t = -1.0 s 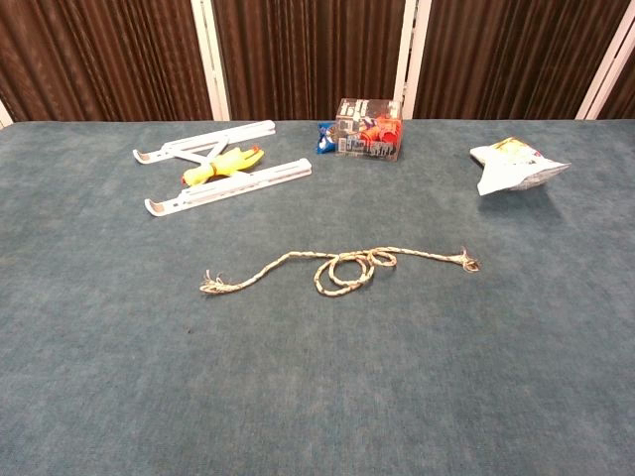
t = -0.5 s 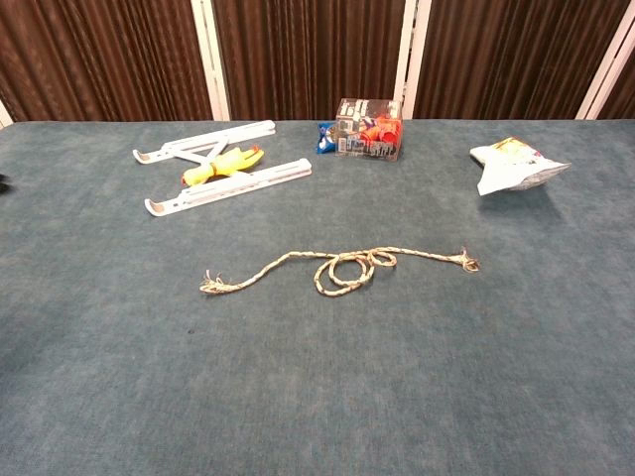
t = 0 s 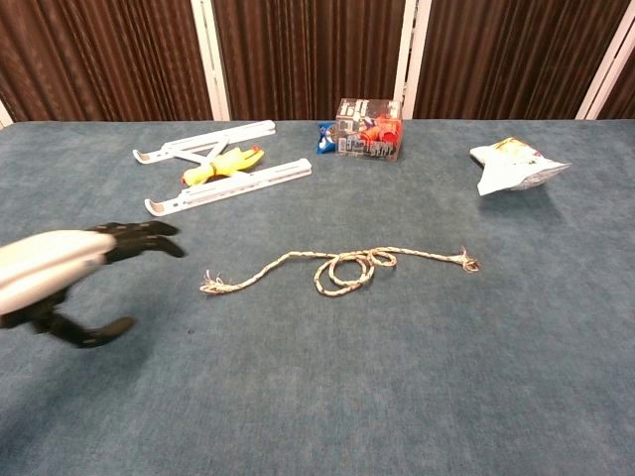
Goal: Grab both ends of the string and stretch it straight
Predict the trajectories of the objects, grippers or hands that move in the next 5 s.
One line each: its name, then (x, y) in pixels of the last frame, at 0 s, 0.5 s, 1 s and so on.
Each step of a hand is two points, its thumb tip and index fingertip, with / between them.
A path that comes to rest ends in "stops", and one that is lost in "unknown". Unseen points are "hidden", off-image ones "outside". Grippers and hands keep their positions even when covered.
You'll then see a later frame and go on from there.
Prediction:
left robot hand: (132, 321)/(184, 255) (204, 295)/(228, 267) (209, 294)/(225, 277) (212, 296)/(220, 286) (211, 294)/(215, 285) (198, 283)/(200, 274) (185, 274)/(187, 266) (178, 270)/(180, 262) (175, 266)/(177, 258) (172, 262)/(174, 254) (153, 249)/(155, 241)
right robot hand: outside outside outside outside outside (582, 264)/(552, 218) (518, 261)/(494, 224) (475, 266)/(459, 244) (465, 268)/(459, 258) (470, 262)/(466, 254) (494, 237)/(491, 229)

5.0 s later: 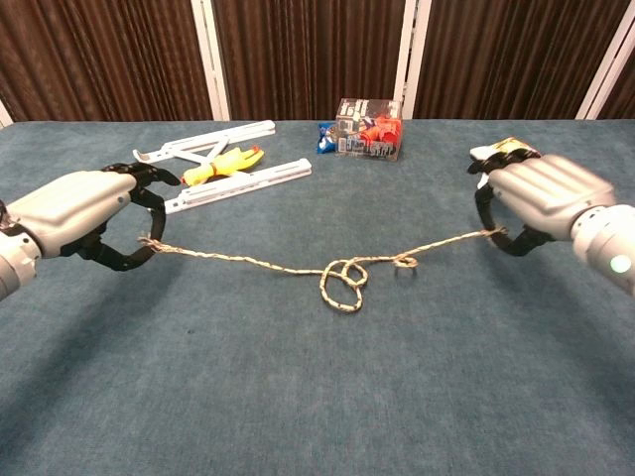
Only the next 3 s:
beige twisted string: (336, 265) (352, 262) (345, 246) (347, 250) (349, 252) (353, 275) (353, 275)
left robot hand: (153, 249)/(155, 241) (84, 244)/(86, 236) (35, 244)/(36, 236) (29, 252)/(31, 244) (29, 259)/(31, 251) (38, 270)/(41, 262) (35, 273)/(69, 215)
right robot hand: (494, 237)/(491, 229) (601, 204)/(597, 196) outside outside outside outside outside

